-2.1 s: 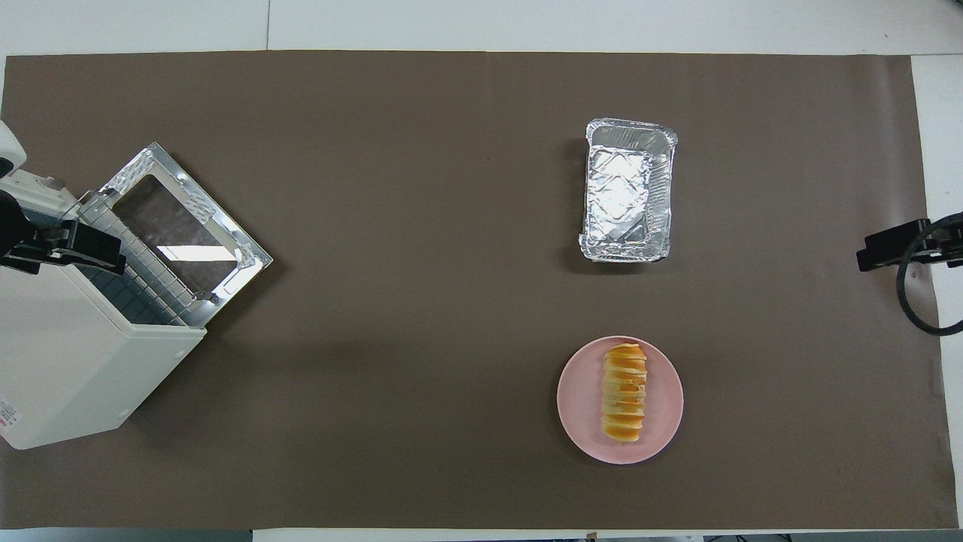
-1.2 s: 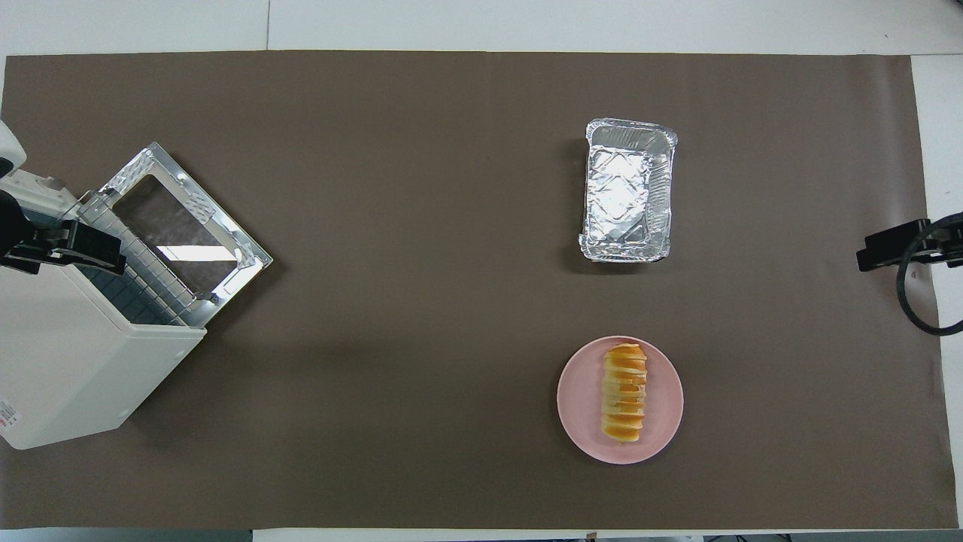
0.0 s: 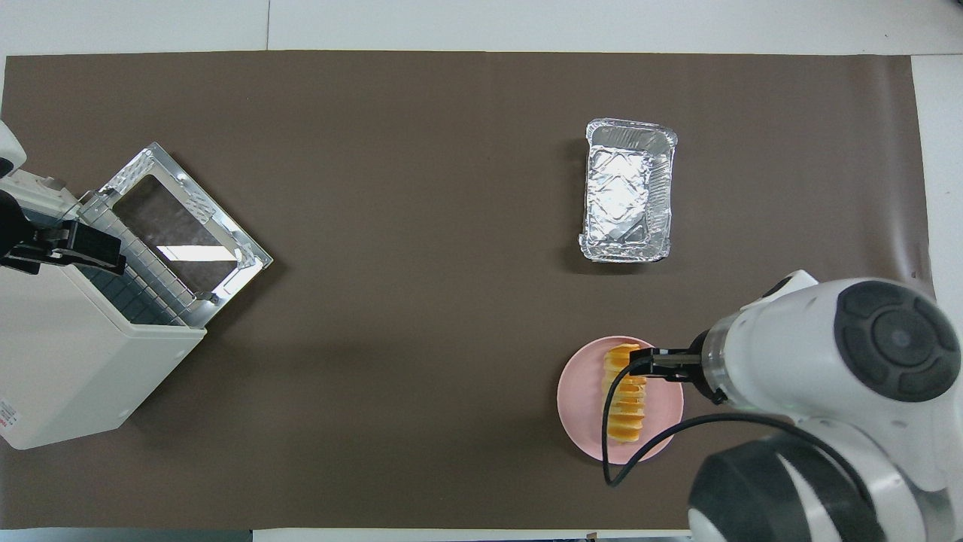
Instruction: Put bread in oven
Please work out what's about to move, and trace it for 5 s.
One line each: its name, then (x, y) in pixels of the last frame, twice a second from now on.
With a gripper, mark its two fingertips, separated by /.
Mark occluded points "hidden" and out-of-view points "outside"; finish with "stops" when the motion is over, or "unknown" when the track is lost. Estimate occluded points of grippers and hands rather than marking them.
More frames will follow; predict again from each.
sliced golden bread loaf: (624, 393) (624, 393) (624, 393) (624, 393) (618, 390) (613, 368) (660, 286) (682, 206) (654, 175) (631, 172) (618, 173)
robot's right gripper: (713, 374)/(643, 369) (675, 405)/(613, 398) (649, 402)/(593, 397) (644, 399)/(590, 396) (631, 395)/(598, 393) (615, 376)/(603, 375) (682, 285)/(673, 285) (678, 215)/(669, 215) (654, 183)/(646, 183) (636, 183)/(629, 184) (632, 180)/(617, 182)

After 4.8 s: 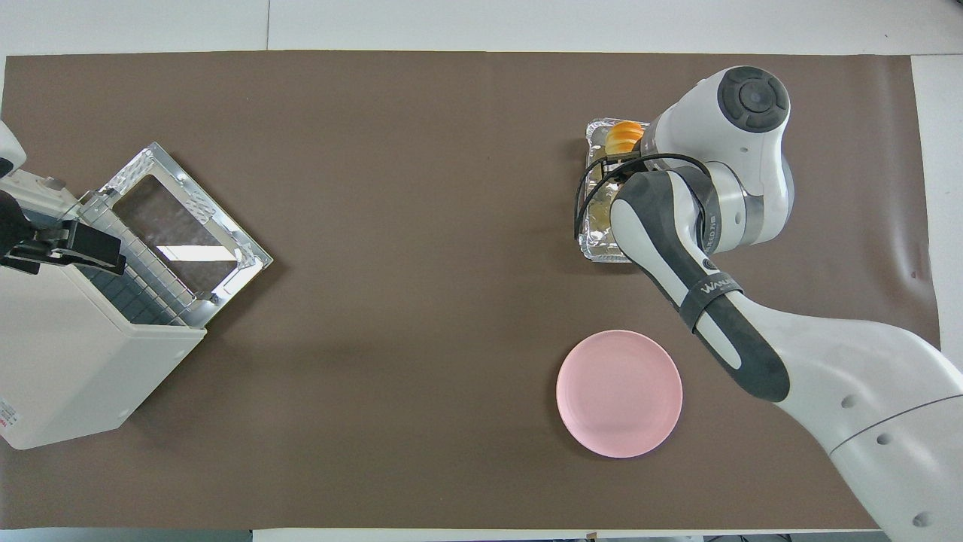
sliced golden bread loaf: (621, 170) (614, 177) (611, 184) (611, 184) (611, 184) (612, 184) (612, 184) (604, 170) (532, 159) (418, 198) (354, 235)
aluminium foil tray: (627, 191) (625, 190) (623, 191) (623, 191) (623, 191) (626, 192) (625, 193) (615, 179) (540, 167) (420, 207) (353, 246)
robot's right gripper: (629, 178)/(621, 178) (636, 184)/(608, 184) (657, 177)/(603, 178) (696, 173)/(640, 171) (687, 193)/(635, 193) (673, 197)/(647, 197) (658, 198)/(657, 198) (661, 182)/(661, 182) (593, 172)/(592, 171) (456, 213)/(455, 213) (395, 255)/(394, 255)

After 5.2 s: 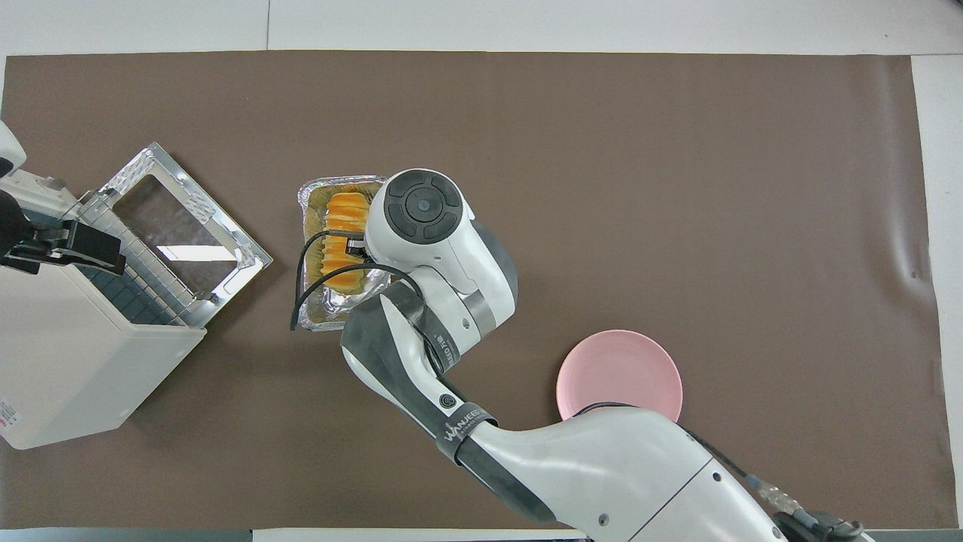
sliced golden bread loaf: (345, 242) (378, 220) (369, 227) (369, 227) (369, 227) (369, 227) hidden hidden (354, 231) (235, 207) (127, 211)
aluminium foil tray: (345, 253) (377, 231) (370, 236) (370, 236) (370, 236) (370, 236) (370, 236) (370, 236) (355, 240) (238, 216) (128, 219)
robot's left gripper: (112, 262)/(31, 262) (112, 262)/(31, 262) (114, 262)/(33, 262) (115, 254)/(33, 254) (176, 230)/(99, 229) (372, 204)/(308, 207) (434, 237)/(378, 235) (428, 237)/(388, 239) (392, 228)/(391, 228) (271, 183)/(270, 184) (141, 170)/(140, 170)
robot's right gripper: (390, 259)/(389, 258) (418, 239)/(417, 239) (412, 243)/(408, 242) (433, 240)/(389, 230) (537, 174)/(475, 153) (805, 136)/(733, 137) (935, 187)/(853, 194) (961, 243)/(877, 250) outside/(877, 247) outside/(879, 257) outside/(879, 257)

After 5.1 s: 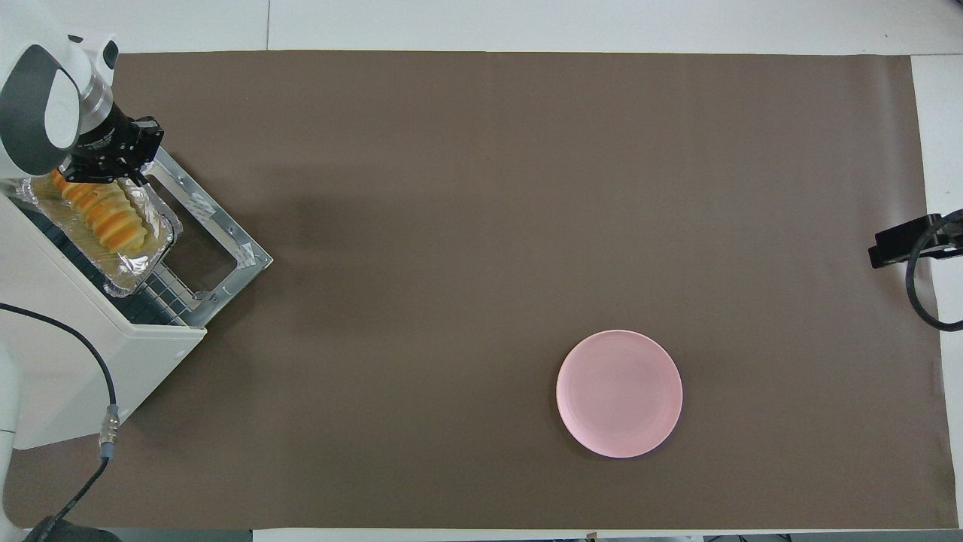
sliced golden bread loaf: (102, 212) (98, 239) (93, 260) (90, 270) stops
aluminium foil tray: (102, 220) (102, 241) (93, 256) stops
robot's left gripper: (135, 175)/(134, 175) (136, 206)/(135, 206) (121, 228)/(120, 229) (116, 248)/(113, 249) (138, 221)/(81, 240) (117, 186)/(38, 205) (81, 249)/outside (45, 281)/outside (70, 279)/outside (98, 267)/(13, 272) (110, 267)/(27, 270)

